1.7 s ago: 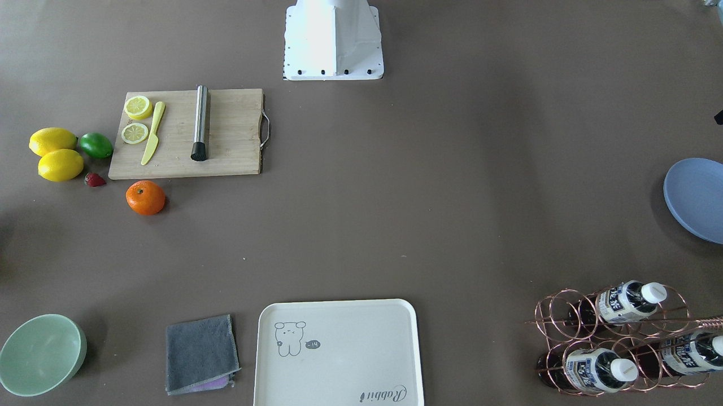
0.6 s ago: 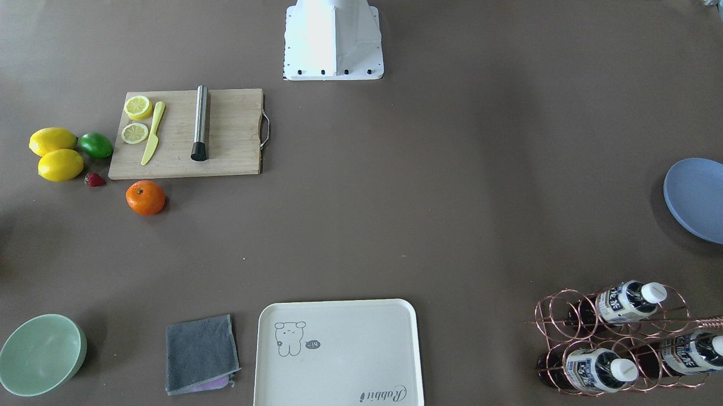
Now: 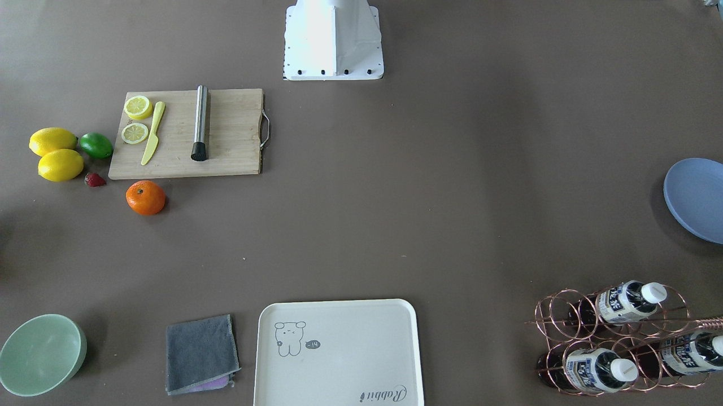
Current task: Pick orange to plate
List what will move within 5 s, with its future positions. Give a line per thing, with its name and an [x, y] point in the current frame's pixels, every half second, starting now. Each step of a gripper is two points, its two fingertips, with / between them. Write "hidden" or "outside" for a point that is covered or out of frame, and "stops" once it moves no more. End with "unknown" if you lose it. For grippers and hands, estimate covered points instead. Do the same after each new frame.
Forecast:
robot's left gripper: outside outside outside outside/[722, 124] outside/[721, 123] outside/[722, 124] outside outside outside outside outside

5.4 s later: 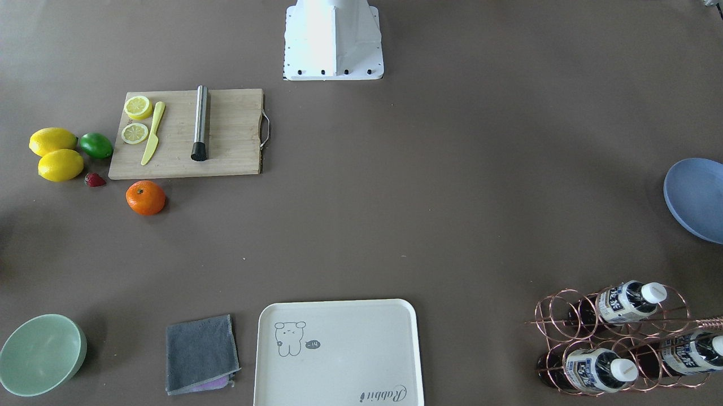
blue plate: [715, 201] [712, 199] [710, 197] [694, 205] [639, 210] [542, 199] [446, 189] [389, 180] [357, 171] [329, 164] [329, 164]
robot's left gripper: outside outside outside outside [709, 211]/[707, 211] [608, 198]/[606, 198] [500, 181]/[498, 181] [417, 167]/[416, 167] [382, 156]/[381, 156] [375, 157]/[367, 157] [388, 156]/[356, 156]
robot's right gripper: outside outside outside outside outside outside [76, 189]/[37, 200] [132, 192]/[94, 202] [149, 193]/[110, 202] [160, 195]/[121, 202] [170, 193]/[132, 198]

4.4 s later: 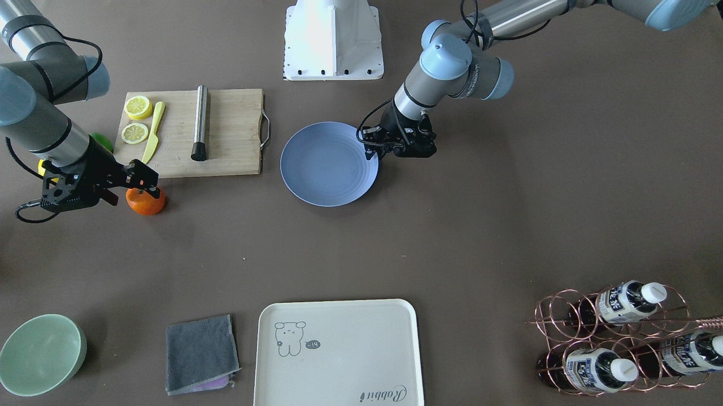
orange: [146, 197] [147, 198] [149, 198] [193, 184] [249, 165] [300, 150] [328, 146] [327, 149] [325, 151] stops
robot's left gripper: [374, 157]/[369, 157] [387, 156]/[357, 156] [387, 155]/[355, 155] [388, 155]/[356, 156] [401, 156]/[369, 157] [480, 164]/[448, 165] [507, 163]/[475, 163] [508, 162]/[476, 162] [507, 161]/[475, 162] [507, 158]/[475, 158] [585, 160]/[554, 157]
robot's right gripper: [158, 195]/[119, 202] [169, 192]/[131, 198] [169, 196]/[135, 199] [167, 195]/[136, 198] [220, 180]/[188, 182] [325, 147]/[294, 148] [345, 145]/[316, 145] [344, 149]/[315, 149] [341, 153]/[311, 153] [325, 159]/[285, 158] [194, 171]/[149, 176]

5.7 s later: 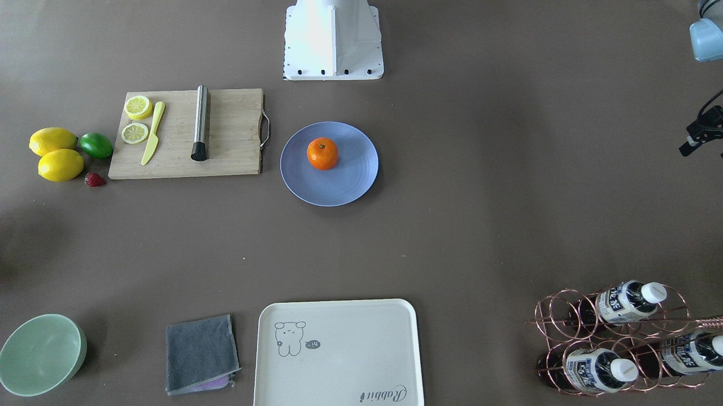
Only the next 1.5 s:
robot's left gripper: outside/[685, 152] outside/[717, 140] stops

